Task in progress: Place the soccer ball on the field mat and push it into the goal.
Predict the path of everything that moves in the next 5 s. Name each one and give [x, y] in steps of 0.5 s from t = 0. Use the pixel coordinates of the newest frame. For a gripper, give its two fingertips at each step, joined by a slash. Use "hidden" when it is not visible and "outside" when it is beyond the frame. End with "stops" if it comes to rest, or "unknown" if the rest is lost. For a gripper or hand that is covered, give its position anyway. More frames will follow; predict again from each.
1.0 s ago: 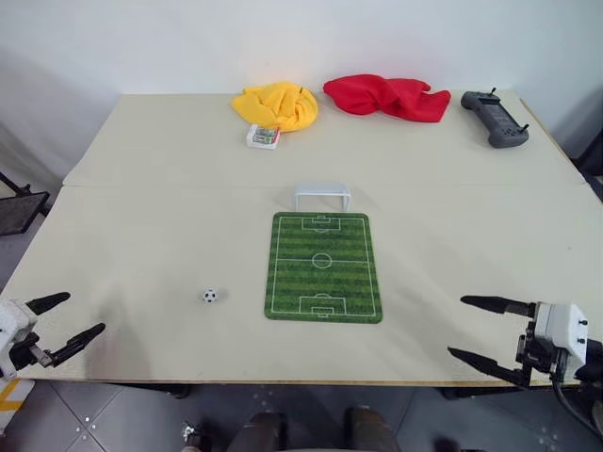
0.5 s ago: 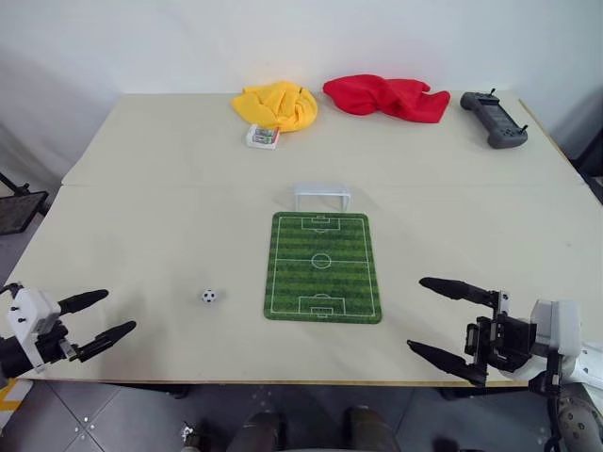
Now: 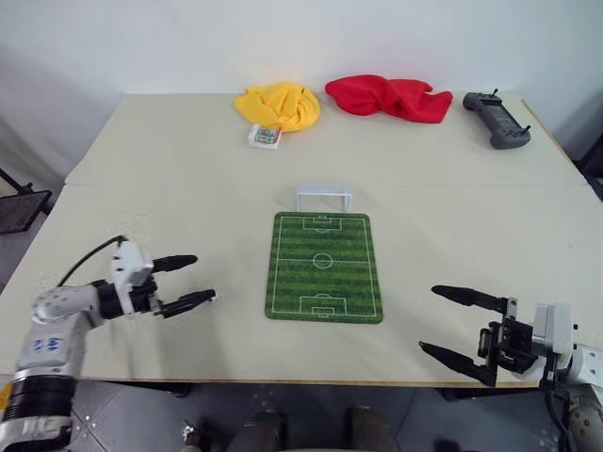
small soccer ball: [211, 296] [214, 295] [221, 278] [333, 294] [328, 300] [328, 295] [328, 292] [328, 292] [323, 264] [315, 229] [312, 190]
left gripper: [198, 258]/[215, 293] [218, 270]/[230, 299] [234, 269]/[238, 282] [347, 290]/[348, 306] [341, 295]/[342, 312] [346, 287]/[346, 317] [323, 285]/[324, 309] [285, 293]/[285, 302] [291, 281]/[292, 288] [289, 248]/[291, 254] [267, 216]/[269, 220]
right gripper: [431, 288]/[418, 343] [428, 282]/[410, 333] [434, 287]/[416, 340] [462, 321]/[458, 379] [470, 315]/[458, 371] [468, 315]/[454, 369] [463, 315]/[449, 368] [461, 314]/[447, 367] [468, 296]/[446, 344] [476, 283]/[445, 325] [483, 268]/[445, 304]

